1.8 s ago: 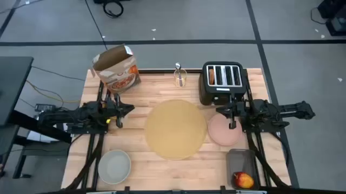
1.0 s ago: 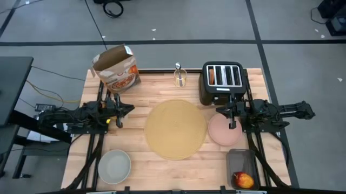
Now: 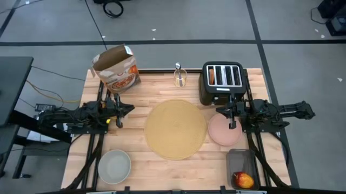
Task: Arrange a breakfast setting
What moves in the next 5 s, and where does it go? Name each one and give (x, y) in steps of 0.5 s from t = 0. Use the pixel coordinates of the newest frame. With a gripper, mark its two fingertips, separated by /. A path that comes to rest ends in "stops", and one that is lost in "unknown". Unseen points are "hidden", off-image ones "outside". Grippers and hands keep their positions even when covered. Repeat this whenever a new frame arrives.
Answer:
robot's left gripper: (135, 106)/(135, 108) (134, 104)/(134, 106) (126, 97)/(126, 99) (116, 93)/(115, 95) (134, 119)/(134, 119) (138, 153)/(138, 153) (123, 172)/(123, 172) (117, 179)/(124, 184) (115, 186)/(126, 192) (119, 185)/(131, 189) (123, 177)/(135, 180)
robot's right gripper: (215, 110)/(215, 108) (215, 110)/(215, 108) (215, 110)/(215, 108) (218, 103)/(218, 102) (226, 95)/(226, 94) (233, 88)/(233, 87) (224, 93)/(224, 93) (210, 102)/(210, 98) (201, 107)/(201, 101) (200, 109)/(200, 102) (200, 110)/(201, 103)

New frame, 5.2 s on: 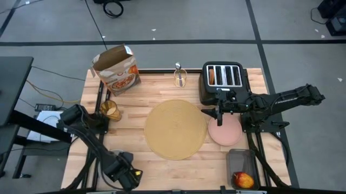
gray bowl: (116, 167) (118, 167) (120, 167) (122, 168) (123, 168) (123, 169) (124, 169) (124, 167) (128, 161) (144, 142) (162, 127)
robot's left gripper: (120, 173)/(131, 176) (125, 171)/(128, 173) (128, 176)/(129, 177) (132, 169)/(137, 174) (133, 178)/(140, 183) (133, 177)/(142, 182) (132, 175)/(141, 180) (134, 177)/(135, 177) (141, 171)/(141, 171) (153, 154)/(153, 154) (163, 140)/(163, 141)
robot's right gripper: (200, 110)/(201, 103) (201, 111)/(201, 103) (206, 112)/(206, 104) (206, 109)/(207, 102) (206, 109)/(207, 102) (206, 110)/(207, 102) (206, 110)/(207, 102) (206, 109)/(207, 101) (212, 105)/(213, 97) (216, 101)/(218, 94) (225, 93)/(228, 85)

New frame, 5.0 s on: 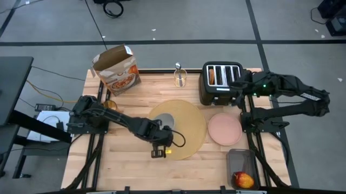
gray bowl: (162, 127) (175, 123) stops
robot's left gripper: (163, 140)/(163, 141) (169, 134)/(169, 134) (168, 133)/(168, 134) (168, 133)/(166, 137) (165, 125)/(166, 133) (141, 125)/(140, 133) (128, 130)/(126, 138) (124, 130)/(121, 138) (124, 137)/(122, 144) stops
robot's right gripper: (225, 93)/(228, 85) (227, 88)/(231, 81) (226, 87)/(230, 80) (223, 87)/(228, 81) (216, 111)/(220, 105) (215, 125)/(221, 119) (214, 134)/(219, 128) (217, 142)/(223, 136) (219, 146)/(224, 140) (213, 146)/(217, 141) (214, 144)/(215, 143)

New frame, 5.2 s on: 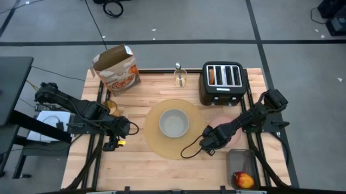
pink plate: (225, 130) (223, 130) (215, 135) (193, 144) (160, 156) (153, 155) (153, 152) stops
robot's left gripper: (125, 139)/(122, 146) (124, 139)/(122, 146) (119, 140)/(118, 147) (118, 141)/(118, 148) (123, 146)/(123, 152) (120, 150)/(120, 156) (121, 150)/(121, 156) (121, 150)/(121, 156) (122, 153)/(122, 159) (142, 139)/(141, 146) (155, 119)/(158, 127)
robot's right gripper: (215, 143)/(215, 143) (216, 144)/(217, 144) (221, 150)/(221, 149) (209, 156)/(208, 156) (174, 162)/(174, 162) (167, 162)/(167, 162) (169, 157)/(168, 157) (169, 154)/(169, 154) (170, 154)/(168, 153) (179, 144)/(177, 138) (202, 126)/(203, 121)

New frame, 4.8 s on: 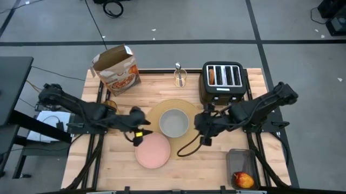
bagel half: (211, 78) (211, 78) (211, 78) (211, 78) (211, 78) (212, 78) (214, 73) (213, 68) (195, 78) (185, 81) (178, 82)
robot's left gripper: (151, 124)/(153, 132) (157, 112)/(160, 119) (165, 93)/(167, 102) (157, 90)/(158, 99) (131, 74)/(130, 85) (123, 61)/(125, 71) (119, 56)/(122, 66) (146, 75)/(149, 80) (165, 79)/(162, 82) (169, 81)/(166, 87) (176, 81)/(174, 88)
robot's right gripper: (195, 128)/(196, 122) (209, 97)/(214, 93) (212, 73)/(219, 72) (208, 74)/(215, 74) (210, 74)/(215, 75) (211, 74)/(213, 74) (220, 66)/(222, 66) (214, 65)/(216, 64) (199, 73)/(199, 73) (190, 77)/(190, 76) (183, 76)/(183, 76)

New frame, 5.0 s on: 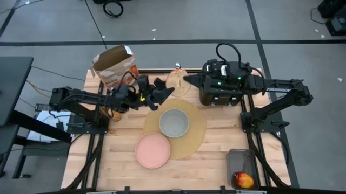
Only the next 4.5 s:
bagel half: (178, 82) (178, 81) (172, 91) (157, 119) (145, 141) (150, 144) (150, 152) (152, 157) stops
robot's left gripper: (176, 81)/(174, 88) (177, 84)/(176, 87) (173, 88)/(173, 89) (149, 127)/(149, 128) (140, 143)/(141, 144) (145, 147)/(146, 147) (145, 152)/(147, 153) (147, 151)/(149, 153) (148, 147)/(150, 152) (152, 152)/(154, 156)
robot's right gripper: (183, 76)/(183, 76) (184, 73)/(184, 73) (190, 71)/(191, 68) (194, 96)/(194, 88) (180, 117)/(183, 110) (169, 133)/(174, 127) (169, 135)/(174, 128) (172, 135)/(175, 127) (175, 141)/(177, 130) (176, 137)/(178, 125)

